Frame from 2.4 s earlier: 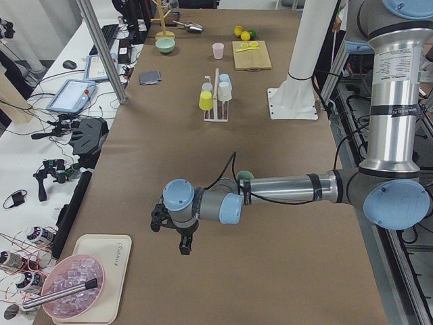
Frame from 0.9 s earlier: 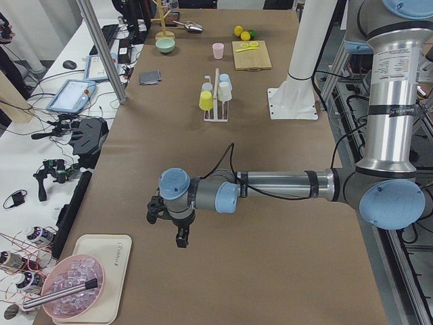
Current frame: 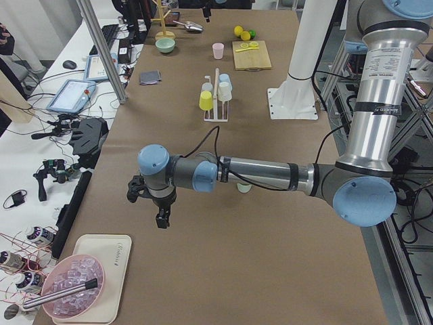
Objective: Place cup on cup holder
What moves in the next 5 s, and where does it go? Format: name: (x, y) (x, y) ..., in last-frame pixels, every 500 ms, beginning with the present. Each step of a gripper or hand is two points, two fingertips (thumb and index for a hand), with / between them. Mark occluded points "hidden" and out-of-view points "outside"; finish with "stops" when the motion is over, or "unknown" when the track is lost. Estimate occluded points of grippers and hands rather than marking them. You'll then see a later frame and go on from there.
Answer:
robot's left gripper: (167, 225)/(173, 203) (152, 207)/(157, 185) (136, 192)/(141, 172) (124, 186)/(131, 168) (138, 185)/(144, 168) (154, 179)/(158, 165) (171, 175)/(174, 162) (188, 172)/(191, 160) (204, 174)/(208, 162) (216, 177)/(220, 165) (226, 184)/(231, 172)
robot's right gripper: (208, 22)/(210, 16) (203, 31)/(205, 25) (202, 42)/(204, 36) (203, 51)/(204, 45) (205, 53)/(206, 47) (209, 56)/(210, 49) (213, 57)/(213, 51) (215, 58)/(216, 51) stops

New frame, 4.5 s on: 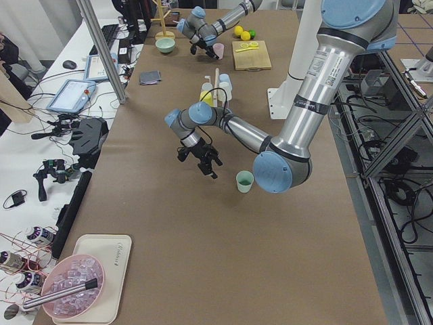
pink cup: (218, 51) (216, 50) (214, 48) (208, 42) (201, 33) (198, 32) (196, 30) (197, 27) (197, 25) (197, 23) (196, 21)
robot's left gripper: (217, 178)/(222, 166) (227, 185)/(232, 173) (231, 186)/(236, 174) (232, 186)/(237, 174) (234, 187)/(239, 175) (237, 185)/(242, 174) (240, 189)/(245, 177) (241, 191)/(246, 179) (243, 191)/(247, 181) (243, 190)/(247, 181) (241, 188)/(245, 178)
robot's right gripper: (218, 58)/(219, 53) (218, 57)/(219, 52) (216, 56)/(216, 52) (207, 48)/(208, 45) (200, 39)/(201, 38) (195, 35)/(195, 35) (194, 34)/(193, 36) (196, 30)/(194, 35) (196, 23)/(193, 31) (196, 18)/(191, 27) (197, 15)/(190, 24)

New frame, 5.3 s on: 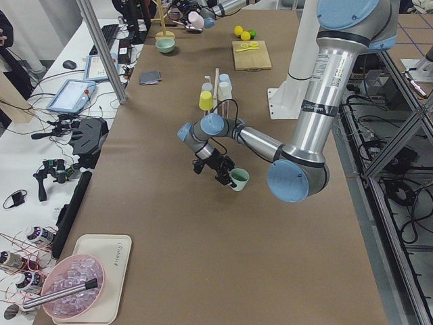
light green cup: (238, 179) (213, 170) (189, 162) (170, 156) (157, 143) (145, 130) (143, 108) (147, 86) (161, 74) (178, 70) (199, 75)
pink cup: (196, 20) (195, 23) (195, 28) (196, 36) (200, 42) (203, 49) (207, 56) (210, 61) (208, 61) (206, 60) (202, 59)
human hand on the left: outside outside outside outside outside (66, 39)/(60, 43) (72, 56)/(66, 59) (75, 62)/(71, 67) stops
robot's left gripper: (235, 187)/(238, 177) (212, 178)/(215, 168) (184, 169)/(187, 157) (164, 166)/(166, 154) (149, 153)/(151, 140) (141, 138)/(144, 124) (139, 117)/(143, 102) (144, 95)/(150, 81) (153, 77)/(161, 64) (174, 77)/(182, 64) (194, 81)/(201, 70)
robot's right gripper: (198, 14)/(190, 22) (199, 13)/(189, 20) (199, 21)/(189, 25) (200, 29)/(190, 34) (205, 37)/(194, 41) (209, 43)/(198, 47) (212, 51)/(202, 54) (216, 56)/(205, 60) (216, 57)/(205, 59) (210, 53)/(199, 55) (208, 53)/(196, 55)

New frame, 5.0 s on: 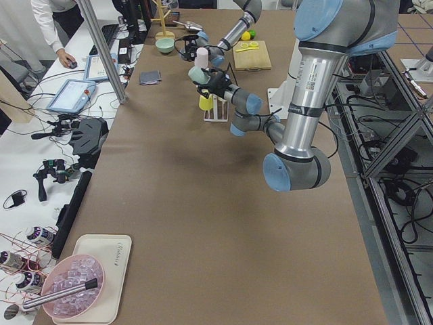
light green cup: (198, 75) (209, 75) (219, 75) (220, 77) (221, 81) (221, 84) (221, 87) (221, 87) (222, 91) (224, 96) (225, 100)
pink cup: (202, 58) (204, 70) (206, 82) stops
robot's left gripper: (193, 81)/(200, 70) (208, 79)/(215, 68) (215, 80)/(221, 69) (215, 83)/(222, 72) (216, 87)/(222, 75) (216, 90)/(222, 78) (216, 93)/(221, 81) (215, 93)/(221, 82) (215, 96)/(223, 81) (212, 93)/(220, 77) (198, 89)/(206, 75)
robot's right gripper: (208, 53)/(196, 55) (209, 56)/(198, 58) (211, 56)/(197, 59) (207, 52)/(192, 55) (198, 38)/(184, 45) (198, 31)/(186, 41) (205, 22)/(197, 34) (211, 20)/(205, 32) (214, 18)/(211, 29) (220, 20)/(219, 27) (224, 21)/(222, 25)

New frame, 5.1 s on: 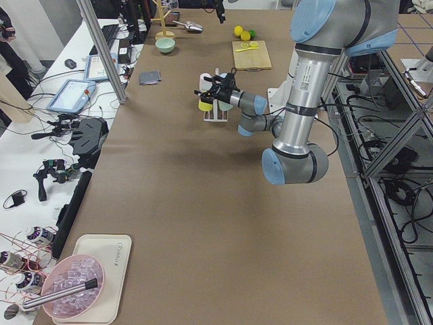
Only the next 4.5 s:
robot's left gripper: (193, 93)/(202, 81) (177, 119)/(186, 109) (165, 136)/(175, 125) (160, 153)/(169, 139) (166, 169)/(173, 153) (168, 187)/(175, 170) (171, 211)/(180, 194) (174, 238)/(183, 218) (176, 246)/(182, 224) (175, 244)/(181, 222)
robot's right gripper: (224, 21)/(222, 23) (222, 18)/(220, 16) (220, 17)/(219, 11) (220, 17)/(221, 11) (223, 18)/(225, 13) (221, 17)/(222, 11) (216, 13)/(217, 8) (215, 10)/(216, 5) stops

